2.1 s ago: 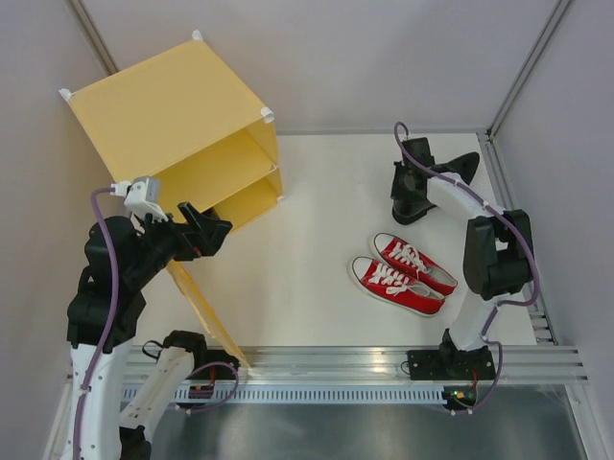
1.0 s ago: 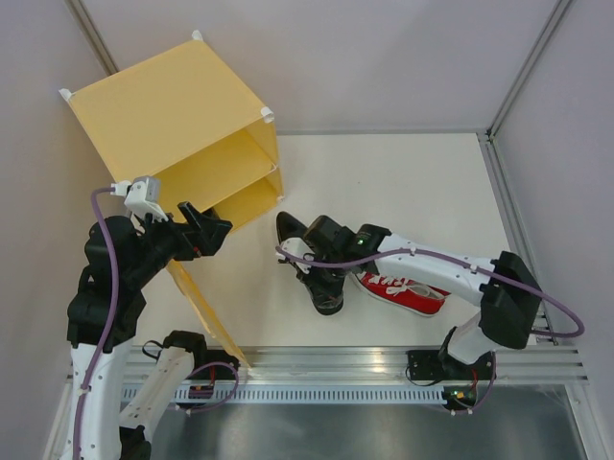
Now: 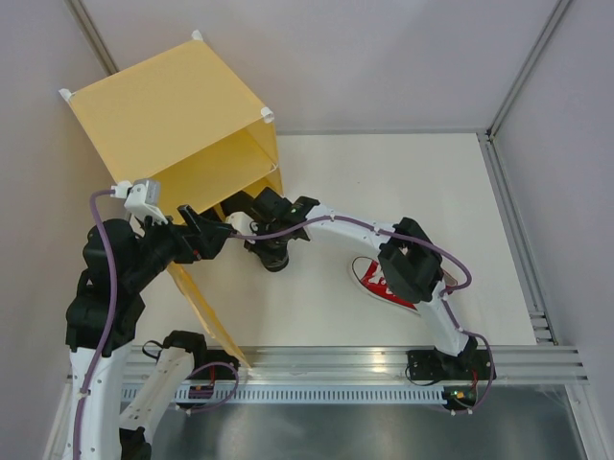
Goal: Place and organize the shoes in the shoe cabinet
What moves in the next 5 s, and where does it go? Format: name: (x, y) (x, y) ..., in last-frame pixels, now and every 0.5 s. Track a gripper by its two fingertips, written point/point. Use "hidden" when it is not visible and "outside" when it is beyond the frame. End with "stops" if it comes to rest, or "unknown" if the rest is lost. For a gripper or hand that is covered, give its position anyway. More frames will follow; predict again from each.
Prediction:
black leather shoe: (250, 228) (252, 229) (255, 230) (255, 230) (255, 230) (252, 227) (241, 215) (233, 209) (229, 205) (225, 200) (224, 196)
robot's right gripper: (266, 262)/(266, 261) (256, 260)/(263, 234) (269, 260)/(290, 234) (268, 269)/(293, 252) (263, 261)/(286, 248) (263, 260)/(285, 247) (246, 237)/(268, 225) (240, 241)/(262, 229) (238, 239)/(260, 228) (237, 228)/(259, 218) (233, 224)/(255, 214)

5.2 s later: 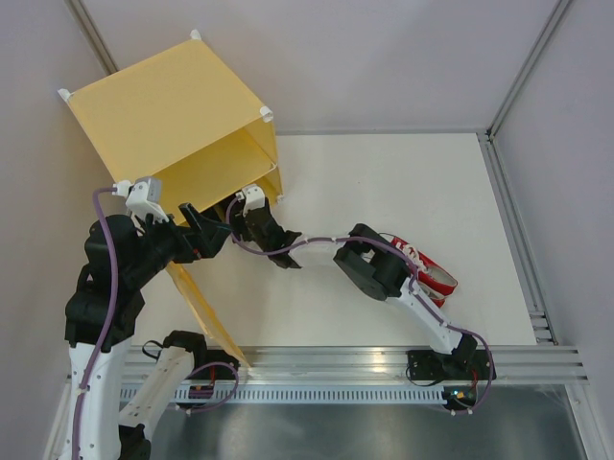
robot's right gripper: (232, 222)/(254, 213) (230, 215)/(251, 206) (231, 216)/(252, 207) (231, 223)/(256, 211) (239, 220)/(264, 208) (253, 224)/(261, 221) (250, 224)/(253, 223) (248, 220)/(250, 219) (247, 217)/(249, 216) (248, 214)/(250, 213) (254, 218)/(260, 216)

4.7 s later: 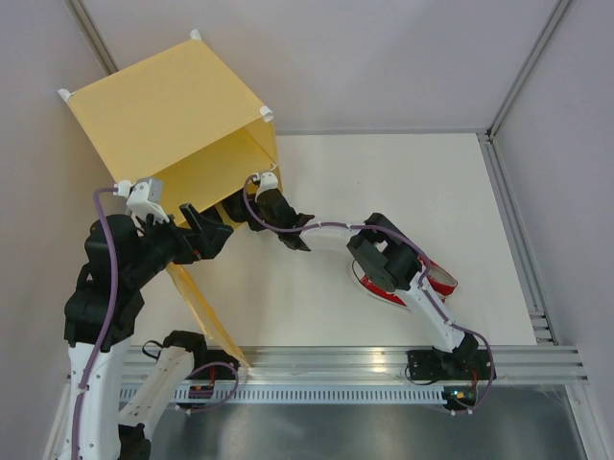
robot's right gripper: (247, 214)/(251, 213) (254, 213)/(261, 211) (226, 227)/(231, 225) (221, 237)/(225, 235) (218, 236)/(222, 234) (219, 238)/(224, 236) (235, 235)/(252, 227) (302, 249)/(330, 239) (367, 267)/(399, 266) (386, 286)/(417, 291) (379, 294)/(403, 293)

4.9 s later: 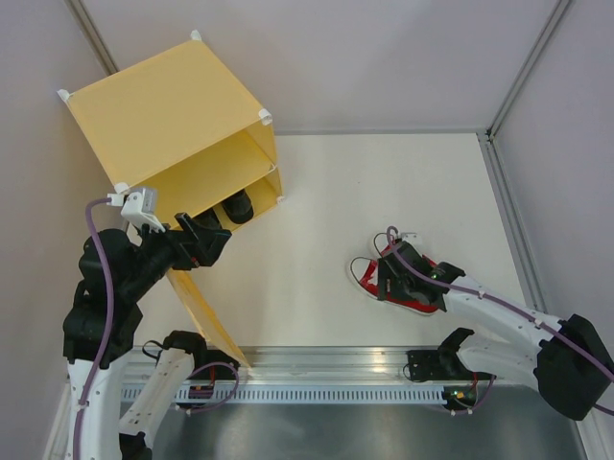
red sneaker: (394, 287) (355, 284) (325, 272) (323, 272) (321, 273) (324, 272) (330, 271) (282, 239) (237, 217) (227, 187) (210, 182)
robot's right gripper: (380, 294)/(407, 293) (351, 294)/(355, 293) (314, 273)/(315, 273) (315, 287)/(327, 282) (325, 302)/(336, 296) (327, 304)/(332, 300) (331, 299)/(331, 299) (293, 267)/(293, 267) (248, 245)/(248, 245) (233, 212)/(233, 212) (211, 211)/(211, 211)

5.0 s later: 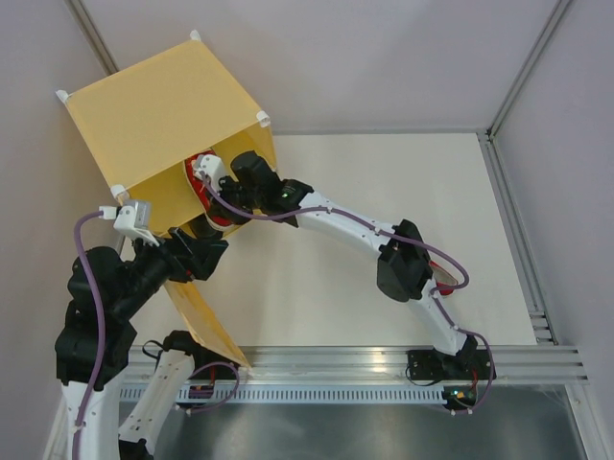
red sneaker: (208, 182) (195, 175) (195, 173) (195, 173) (194, 172) (190, 165) (180, 160) (177, 159) (177, 162) stops
robot's right gripper: (209, 211)/(209, 211) (194, 196)/(197, 188) (197, 212)/(211, 182) (213, 214)/(234, 187) (209, 219)/(232, 198) (207, 211)/(222, 198) (193, 199)/(207, 185) (191, 204)/(206, 191) (185, 209)/(204, 190) (190, 214)/(211, 193) (231, 213)/(256, 192)

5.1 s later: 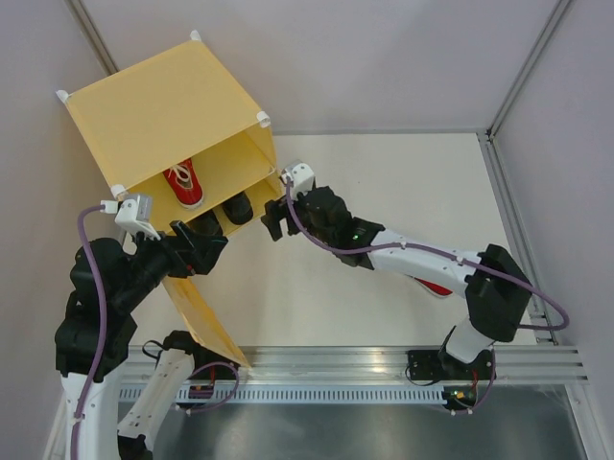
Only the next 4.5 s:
red sneaker: (414, 264) (414, 264) (414, 265) (413, 266) (403, 268) (360, 265) (318, 266) (315, 268) (313, 270) (309, 274)
robot's right gripper: (263, 217)/(290, 200) (355, 239)/(385, 234) (392, 260)/(424, 264) (388, 276)/(417, 280) (401, 283)/(404, 282) (352, 272)/(352, 272) (308, 276)/(314, 274) (317, 273)/(331, 266) (326, 293)/(339, 288) (341, 291)/(341, 291)

